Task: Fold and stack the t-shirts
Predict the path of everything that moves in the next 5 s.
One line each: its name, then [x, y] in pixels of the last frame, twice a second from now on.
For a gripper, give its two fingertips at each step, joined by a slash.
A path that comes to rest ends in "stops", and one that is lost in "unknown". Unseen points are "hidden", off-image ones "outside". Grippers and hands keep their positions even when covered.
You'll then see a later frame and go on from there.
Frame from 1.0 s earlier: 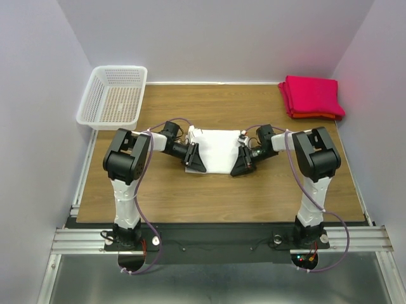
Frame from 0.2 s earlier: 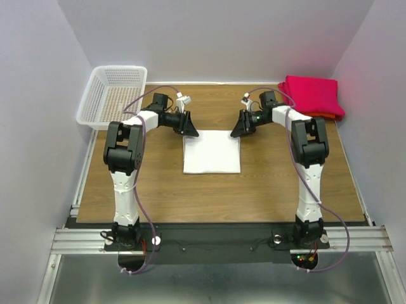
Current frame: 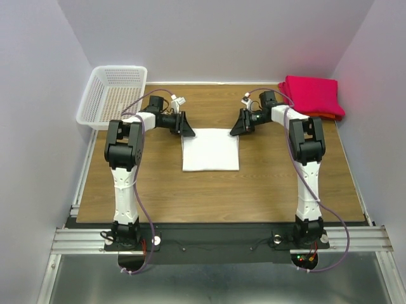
white folded t-shirt: [211, 149] [211, 147] [212, 144] [212, 144] [212, 144] [213, 144] [216, 145] [218, 145] [219, 145] [234, 132] [266, 110]
robot's left gripper: [192, 135]/[195, 135] [190, 117]/[195, 120] [229, 154]/[231, 164] [237, 162]/[237, 170] [239, 160]/[239, 160] [242, 155]/[242, 155] [246, 151]/[246, 151] [247, 148]/[247, 148] [246, 147]/[246, 148] [213, 114]/[223, 124] [205, 117]/[217, 127]
robot's right gripper: [231, 134]/[233, 135] [232, 123]/[240, 126] [244, 136]/[257, 142] [254, 144]/[266, 153] [250, 151]/[260, 162] [244, 142]/[251, 153] [236, 138]/[241, 147] [237, 131]/[240, 136] [238, 132]/[238, 132] [247, 115]/[247, 115] [279, 86]/[279, 86]

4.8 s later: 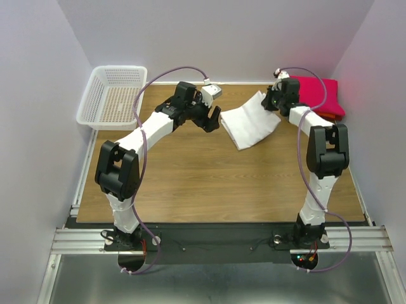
white folded t-shirt: [251, 121] [287, 94] [286, 84] [295, 76] [301, 76] [310, 79] [314, 87] [315, 89] stops
robot's left gripper: [208, 116]/[219, 126] [200, 118]/[213, 129] [197, 121]/[210, 132] [197, 122]/[210, 134] [197, 123]/[210, 135] [198, 124]/[211, 136] [199, 125]/[212, 137] [200, 126]/[212, 137] [199, 125]/[212, 136] [186, 109]/[201, 120] [162, 124]/[179, 133]
robot's right gripper: [264, 103]/[264, 103] [293, 72]/[293, 72] [293, 64]/[293, 64] [303, 54]/[303, 54] [311, 53]/[311, 53] [328, 56]/[328, 56] [333, 71]/[333, 71] [335, 75]/[335, 75] [329, 78]/[347, 75] [312, 74]/[332, 72] [286, 123]/[301, 126]

